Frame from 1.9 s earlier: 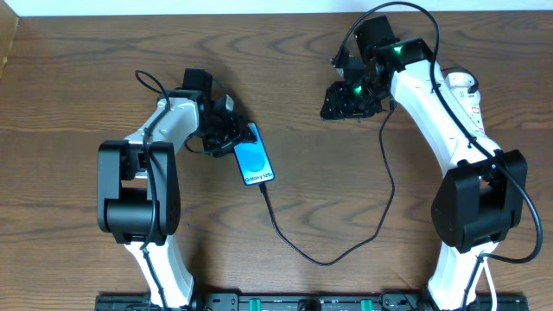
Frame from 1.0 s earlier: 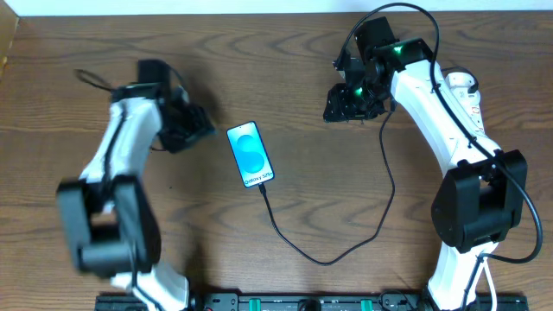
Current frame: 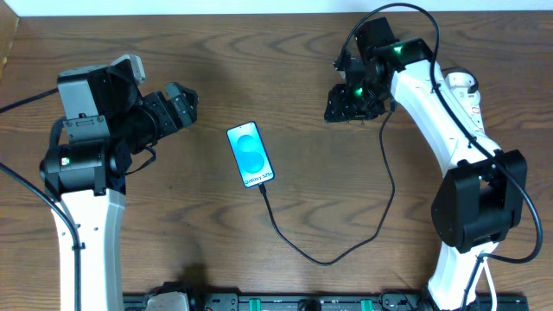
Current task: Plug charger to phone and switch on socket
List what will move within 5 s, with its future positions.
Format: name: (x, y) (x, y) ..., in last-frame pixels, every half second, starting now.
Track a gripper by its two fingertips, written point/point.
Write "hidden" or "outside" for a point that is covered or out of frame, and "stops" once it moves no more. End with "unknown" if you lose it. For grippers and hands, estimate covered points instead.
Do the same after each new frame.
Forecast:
robot's right gripper: (327, 117)/(343, 116) (328, 120)/(344, 119) (351, 120)/(360, 121) (416, 93)/(416, 93) (493, 70)/(493, 70) (505, 93)/(505, 93) (488, 106)/(488, 106) (483, 107)/(483, 107) (480, 105)/(480, 105) stops

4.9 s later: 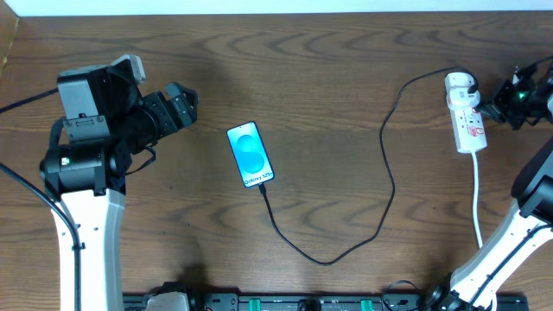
robot's right gripper: (478, 106)/(478, 106) (477, 106)/(477, 106) (477, 106)/(477, 106) (476, 107)/(476, 107) (475, 108)/(475, 108) (520, 87)/(520, 87) (444, 63)/(450, 64) (382, 87)/(427, 80) stops

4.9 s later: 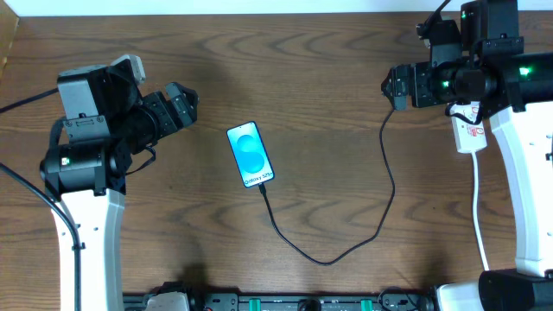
robot's left gripper: (157, 114)/(194, 96) (157, 114)/(194, 96) (157, 114)/(194, 96) (157, 114)/(194, 96) (157, 114)/(194, 96) (157, 114)/(194, 96) (156, 118)/(193, 100) (155, 148)/(199, 145) (160, 157)/(204, 159) (165, 172)/(208, 174) (159, 176)/(202, 175)
robot's right gripper: (383, 87)/(429, 80) (386, 81)/(433, 73) (419, 115)/(478, 102) (412, 165)/(465, 158) (405, 175)/(453, 170) stops

